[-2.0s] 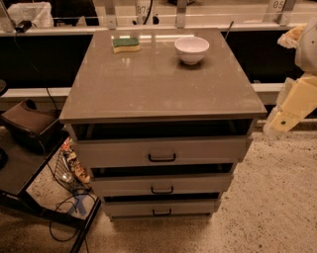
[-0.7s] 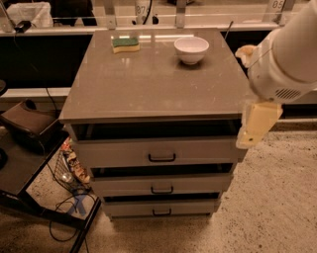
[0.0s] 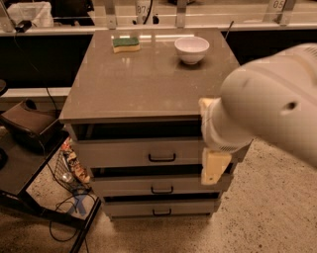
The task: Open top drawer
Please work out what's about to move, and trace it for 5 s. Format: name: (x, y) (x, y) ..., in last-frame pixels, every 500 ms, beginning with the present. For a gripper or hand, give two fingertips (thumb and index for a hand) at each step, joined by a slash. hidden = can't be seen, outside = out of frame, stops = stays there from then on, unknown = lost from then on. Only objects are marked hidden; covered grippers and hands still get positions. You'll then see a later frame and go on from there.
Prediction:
grey drawer with black handle: (162, 147) (162, 147) (162, 147) (162, 147) (162, 147) (162, 147) (162, 148) (162, 149) (162, 151) (162, 155) (162, 156)
white robot gripper with yellow fingers: (208, 183)/(202, 101) (198, 193)/(191, 118) (187, 201)/(180, 132) (180, 206)/(174, 141) (174, 207)/(170, 145) (170, 200)/(168, 149) (165, 188)/(165, 155) (164, 170)/(164, 162) (164, 170)/(164, 166) (164, 177)/(164, 172) (164, 179)/(164, 174)

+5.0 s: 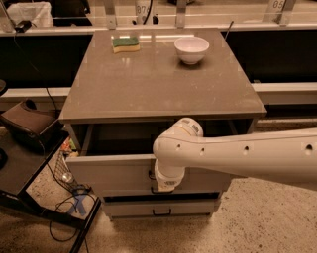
white robot gripper with yellow fingers: (164, 179)/(164, 174) (164, 182)/(164, 178) (165, 184)/(165, 179) (165, 186)/(165, 181) (166, 189)/(166, 184) (167, 191)/(167, 186) (169, 193)/(169, 188) (172, 193)/(172, 188) (172, 193)/(172, 188) (186, 177)/(185, 172) (200, 160)/(199, 155)

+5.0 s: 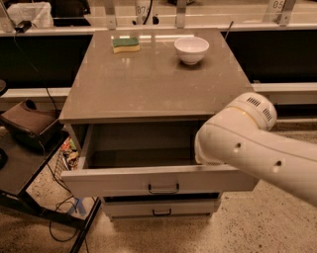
grey drawer with black handle: (163, 162) (163, 162) (163, 162) (164, 164) (164, 168) (165, 174) (165, 174) (166, 175) (166, 178) (166, 184) (166, 186)
white robot gripper with yellow fingers: (200, 160)/(199, 155) (205, 151)/(204, 147) (207, 156)/(206, 151) (206, 167)/(203, 163) (209, 175)/(206, 172) (211, 183)/(207, 180) (212, 190)/(209, 187) (214, 192)/(210, 189) (215, 197)/(211, 194) (218, 205)/(213, 202) (218, 204)/(213, 201)
bystander's hand: outside outside outside outside (52, 2)/(54, 5) (53, 7)/(56, 12) (54, 7)/(56, 13) (61, 6)/(64, 11) (74, 3)/(81, 9) (75, 6)/(81, 10) outside

